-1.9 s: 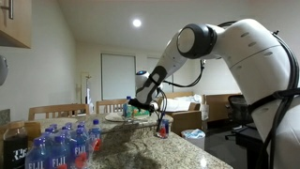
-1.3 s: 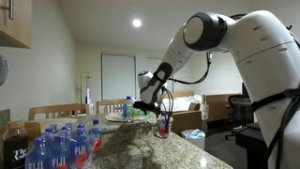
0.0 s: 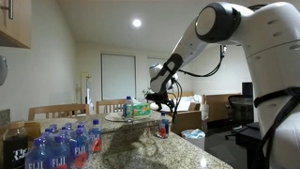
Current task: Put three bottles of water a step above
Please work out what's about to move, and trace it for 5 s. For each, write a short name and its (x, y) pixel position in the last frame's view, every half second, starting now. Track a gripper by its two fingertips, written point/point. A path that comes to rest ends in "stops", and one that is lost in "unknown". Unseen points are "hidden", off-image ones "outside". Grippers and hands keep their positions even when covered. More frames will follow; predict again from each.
gripper: (171, 112)/(162, 109) (169, 112)/(160, 109) (169, 113)/(159, 111) (183, 106)/(173, 105) (186, 104)/(176, 103) (179, 101)/(168, 101) (169, 104)/(158, 103) (169, 109)/(158, 108) (172, 112)/(161, 111) (176, 111)/(165, 110) (176, 110)/(164, 110)

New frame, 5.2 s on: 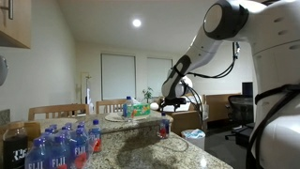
Fiji water bottle: (164, 127) (164, 127) (164, 127) (164, 127) (164, 127) (164, 127) (164, 124) (161, 117) (157, 110) (155, 107) (149, 107)
gripper: (174, 111)/(162, 111) (169, 112)/(157, 113) (172, 113)/(161, 114) (170, 114)/(160, 115) (166, 115)/(162, 115) (165, 115)/(161, 115) (165, 112)/(161, 113) (163, 105)/(159, 106) (157, 98)/(153, 99) (156, 96)/(152, 96) (152, 95)/(148, 95)

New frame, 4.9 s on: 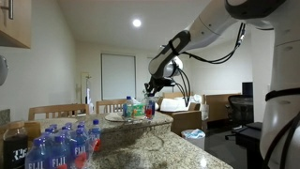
Fiji water bottle: (150, 108) (146, 103) (143, 103) (141, 108) (141, 110) stops
gripper: (153, 96)/(149, 96) (148, 92)/(144, 92) (146, 93)/(142, 93) (143, 97)/(139, 97) (142, 96)/(137, 96) (146, 92)/(135, 93) (146, 92)/(136, 92) (144, 90)/(134, 91) (140, 89)/(129, 91) (129, 96)/(118, 99) (131, 97)/(119, 100)

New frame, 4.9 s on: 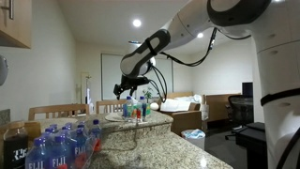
Fiji water bottle: (96, 137) (96, 137) (96, 137) (96, 137) (96, 137) (96, 137) (95, 137) (95, 137) (95, 132) (95, 122) (104, 112)
gripper: (130, 96)/(118, 99) (127, 101)/(116, 104) (107, 103)/(94, 108) (98, 105)/(84, 110) (104, 110)/(91, 115) (102, 119)/(88, 124) (100, 123)/(91, 126) (98, 124)/(93, 126) (97, 123)/(92, 125) (96, 109)/(91, 111) (104, 95)/(98, 97)

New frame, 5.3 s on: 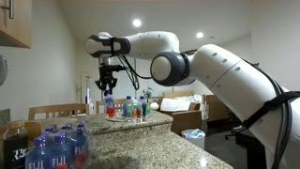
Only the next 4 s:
Fiji water bottle: (110, 105) (116, 110) (116, 112) stops
gripper: (111, 94)/(106, 96) (117, 99)/(113, 100) (118, 101)/(113, 103) (118, 102)/(113, 103) (120, 102)/(111, 104) (121, 99)/(109, 101) (120, 94)/(107, 95) stops

